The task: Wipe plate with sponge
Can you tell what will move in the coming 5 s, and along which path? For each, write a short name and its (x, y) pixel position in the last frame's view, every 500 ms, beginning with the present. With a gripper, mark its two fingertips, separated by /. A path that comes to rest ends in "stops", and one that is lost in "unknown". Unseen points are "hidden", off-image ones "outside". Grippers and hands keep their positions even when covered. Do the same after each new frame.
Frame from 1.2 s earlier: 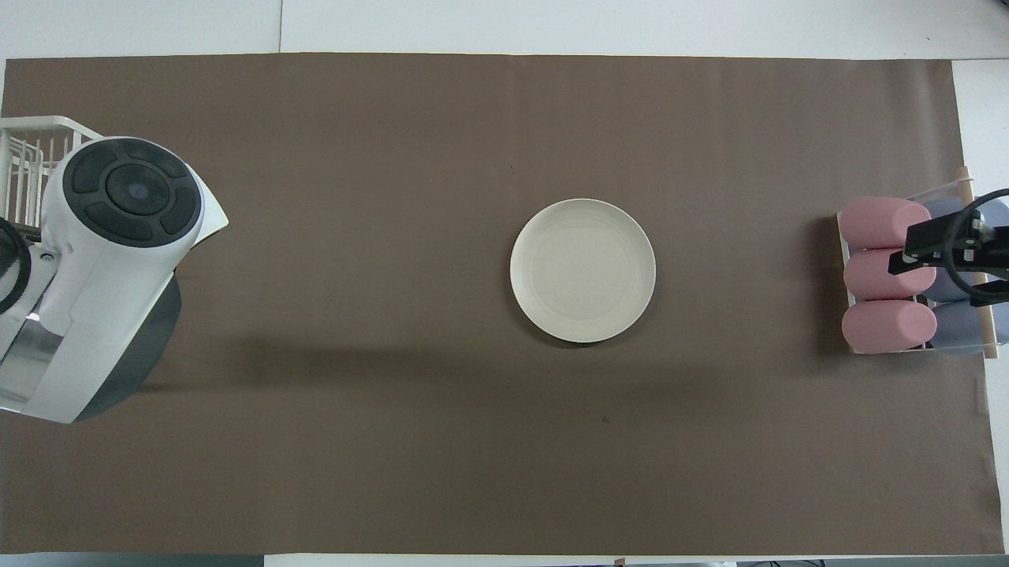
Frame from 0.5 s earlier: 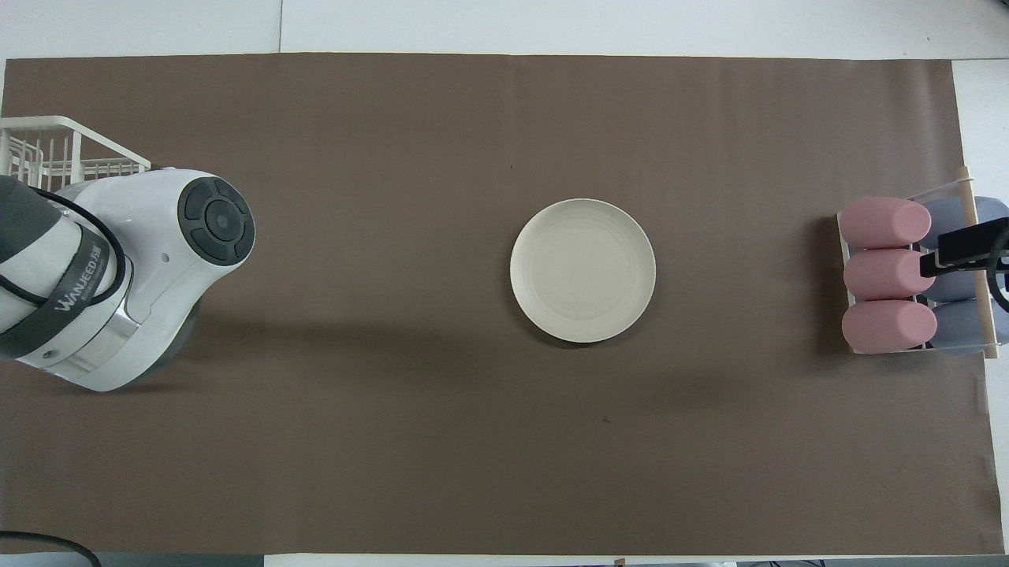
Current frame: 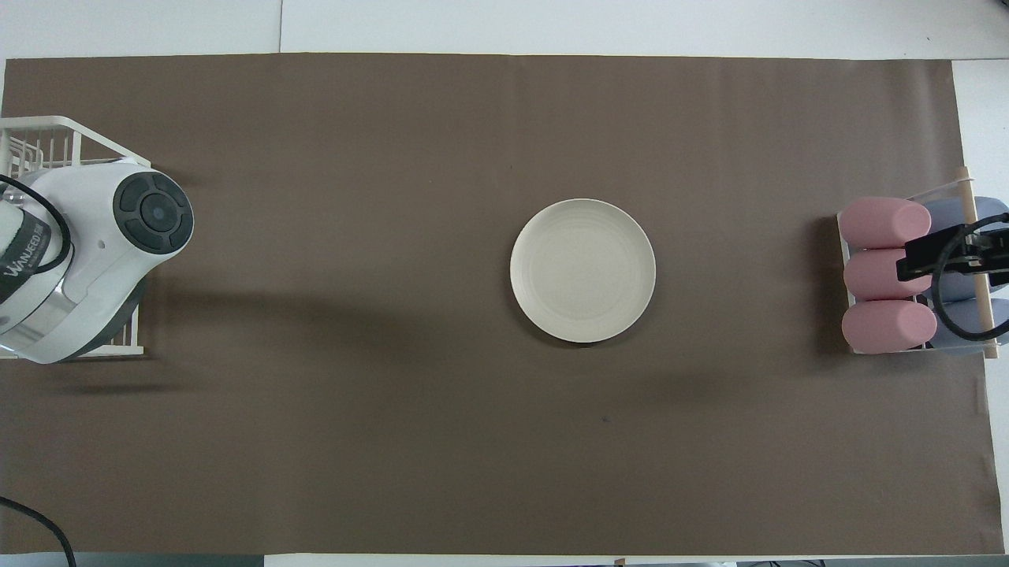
robot's left gripper: outside (16, 216)/(14, 215) (39, 219)/outside (44, 215)/outside (64, 192)/outside (84, 174)/outside (49, 168)/outside (19, 182)/outside (13, 254)/outside (37, 293)/outside (21, 284)/outside
robot's right gripper: (984, 273)/(897, 270) (1000, 269)/(912, 268) (1007, 253)/(919, 251) outside/(920, 243) (1007, 246)/(918, 243) (1007, 246)/(918, 243) (1004, 255)/(915, 252) stops

